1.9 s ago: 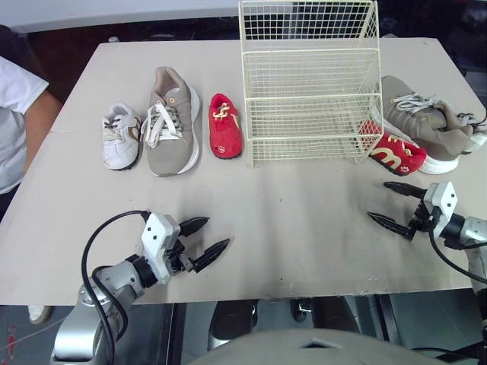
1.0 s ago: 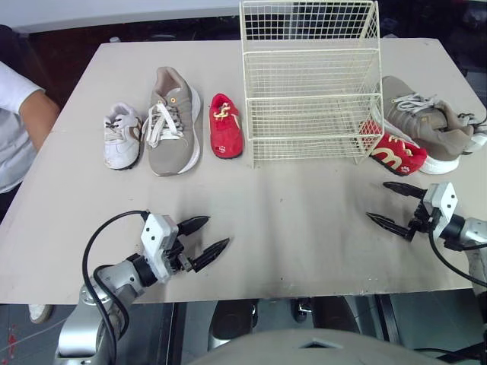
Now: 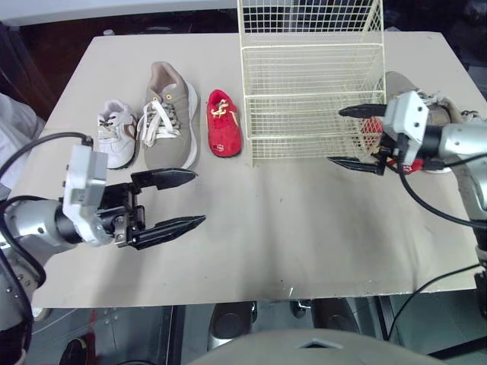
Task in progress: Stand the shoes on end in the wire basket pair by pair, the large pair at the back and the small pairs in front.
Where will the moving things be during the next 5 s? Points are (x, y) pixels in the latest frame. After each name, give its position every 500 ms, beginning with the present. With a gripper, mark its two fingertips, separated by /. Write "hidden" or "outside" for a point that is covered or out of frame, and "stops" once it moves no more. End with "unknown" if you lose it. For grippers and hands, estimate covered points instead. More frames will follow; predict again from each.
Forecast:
cream wire basket: (312, 84) (308, 82) (295, 81) (300, 81) (303, 81) stops
large grey sneaker: (425, 123) (422, 119) (415, 116) (419, 118) (421, 119) (421, 119) (421, 119) (397, 103) (359, 77) (320, 52) (291, 117)
large grey sneaker: (169, 119) (164, 117) (158, 119) (162, 118) stops
small red shoe: (224, 124) (220, 123) (213, 125) (216, 123) stops
left gripper: (198, 175)/(206, 217) (191, 165)/(204, 211) (188, 167)/(202, 211) (186, 163)/(201, 207) (194, 158)/(209, 202) (216, 149)/(231, 194) (238, 140)/(254, 185) (233, 131)/(248, 174) (210, 120)/(225, 161) (188, 109)/(202, 148) (219, 133)/(226, 174)
right gripper: (339, 113)/(326, 157) (298, 132)/(299, 156) (286, 135)/(285, 144) (290, 118)/(289, 148) (313, 111)/(311, 148) (363, 118)/(361, 141) (414, 125)/(410, 134) (429, 107)/(425, 115) (422, 73)/(417, 86) (415, 38)/(409, 58) (358, 94)/(357, 110)

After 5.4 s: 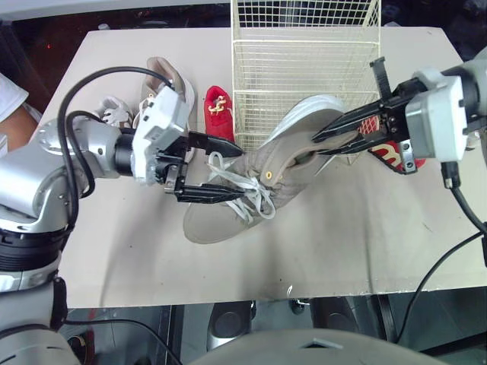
large grey sneaker: (268, 169) (283, 138) (298, 107) (314, 76) (315, 59) (316, 43) (333, 27) (350, 11) (349, 27) (348, 42) (344, 45)
left gripper: (243, 152)/(245, 194) (254, 128)/(257, 159) (265, 104)/(268, 123) (275, 81)/(280, 88) (267, 70)/(283, 92) (259, 59)/(285, 95) (226, 49)/(254, 86) (193, 40)/(222, 76) (186, 37)/(217, 74) (179, 34)/(211, 71) (180, 30)/(213, 68)
right gripper: (312, 139)/(317, 152) (330, 108)/(324, 125) (347, 77)/(331, 99) (365, 46)/(338, 72) (367, 23)/(350, 36) (369, 0)/(361, 0) outside outside outside (379, 22)/(373, 26) (388, 29)/(366, 34)

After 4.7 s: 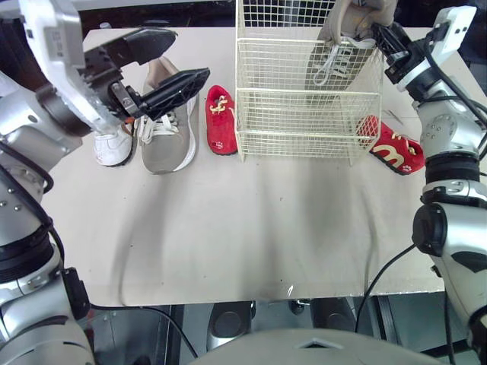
large grey sneaker: (167, 116) (167, 116) (167, 116) (167, 116) (167, 116) (166, 116) (165, 117) (164, 118) (160, 113) (149, 79) (172, 28)
left gripper: (177, 33)/(210, 71) (172, 30)/(206, 64) (139, 40)/(172, 58) (144, 63)/(167, 71) (149, 87)/(162, 85) (153, 102)/(158, 96) (154, 107)/(157, 102) (155, 112)/(156, 108) (149, 106)/(149, 102) (131, 65)/(131, 62) (129, 0)/(131, 0)
right gripper: (380, 22)/(372, 26) (394, 31)/(366, 40) (399, 35)/(366, 59) (367, 62)/(336, 97) (335, 88)/(306, 135) (315, 104)/(287, 158) (312, 104)/(284, 158) (308, 103)/(281, 157) (307, 99)/(279, 153) (309, 87)/(281, 142) (338, 58)/(302, 106)

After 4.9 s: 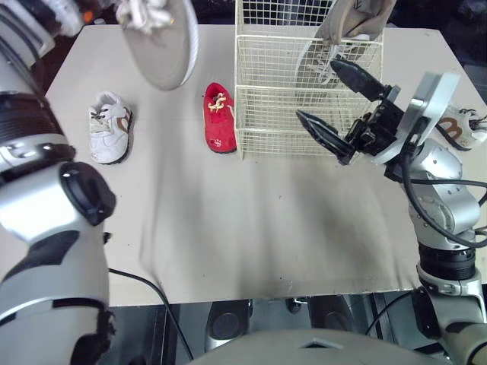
large grey sneaker: (158, 32) (227, 14) (269, 6) (272, 12) (275, 18) (278, 26) (282, 38) (287, 40) stops
left gripper: (129, 0)/(131, 0) outside outside outside outside (262, 0)/(267, 0) (253, 2)/(264, 1) (231, 3)/(263, 9) (233, 18)/(272, 37) (261, 71)/(284, 109) (270, 120)/(280, 163)
right gripper: (330, 61)/(296, 111) (367, 46)/(325, 85) (391, 38)/(343, 70) (396, 41)/(347, 71) (400, 43)/(351, 72) (404, 46)/(354, 73) (407, 51)/(356, 77) (414, 58)/(363, 85) (425, 88)/(380, 112) (435, 135)/(403, 152) (428, 148)/(410, 159)

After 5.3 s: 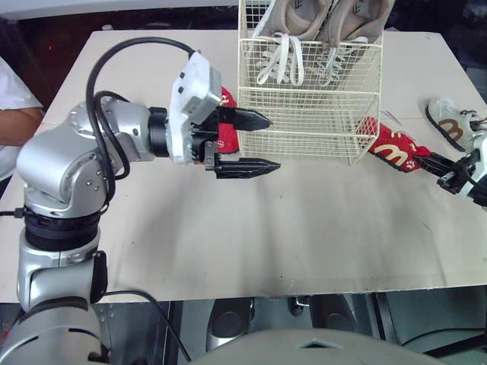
small red shoe: (393, 145) (366, 150) (338, 155) (296, 174) (291, 177) (305, 150) (317, 129) (320, 123) (342, 92) (359, 70) (355, 78)
left gripper: (272, 123)/(281, 165) (273, 127)/(277, 170) (274, 132)/(274, 175) (284, 150)/(283, 186) (279, 169)/(279, 182) (289, 148)/(291, 161) (297, 131)/(300, 146) (291, 125)/(299, 145) (264, 95)/(282, 122) (242, 71)/(268, 104) (241, 71)/(268, 105)
right gripper: (421, 152)/(413, 157) (401, 155)/(396, 156) (382, 158)/(379, 154) (335, 175)/(330, 166) (335, 181)/(328, 162) (340, 149)/(325, 145) (343, 124)/(326, 131) (343, 120)/(339, 124) (366, 82)/(361, 88) (387, 53)/(378, 60) (400, 60)/(373, 66)

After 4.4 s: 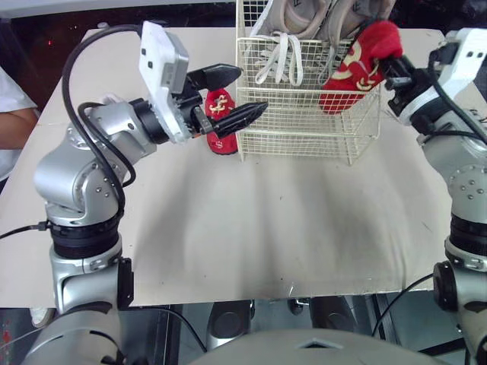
cream wire basket: (308, 80) (310, 80) (313, 81) (313, 81) (313, 81) (312, 81) (308, 81) (314, 81) (318, 81) stops
large grey sneaker: (343, 44) (345, 44) (348, 44) (348, 44) (348, 44) (346, 44) (341, 44) (348, 44) (353, 44) stops
small red shoe: (360, 68) (356, 77) (352, 85) (353, 86) (356, 86) (354, 86) (350, 86) (354, 86) (358, 86) stops
small red shoe: (222, 120) (222, 120) (222, 120) (222, 120) (222, 120) (220, 120) (210, 117) (191, 63) (225, 23) (263, 32) (276, 57)
left gripper: (243, 71)/(269, 103) (242, 71)/(268, 105) (240, 71)/(267, 106) (194, 78)/(221, 96) (190, 96)/(212, 96) (208, 108)/(215, 104) (202, 113)/(202, 109) (172, 49)/(173, 44) (199, 3)/(203, 1) (239, 8)/(245, 10) (247, 29)/(268, 37)
right gripper: (384, 52)/(379, 59) (398, 59)/(374, 65) (411, 66)/(369, 70) (361, 115)/(328, 142) (334, 129)/(304, 168) (331, 124)/(300, 164) (330, 124)/(299, 165) (330, 118)/(300, 158) (346, 98)/(311, 136) (366, 88)/(326, 122) (380, 87)/(337, 117)

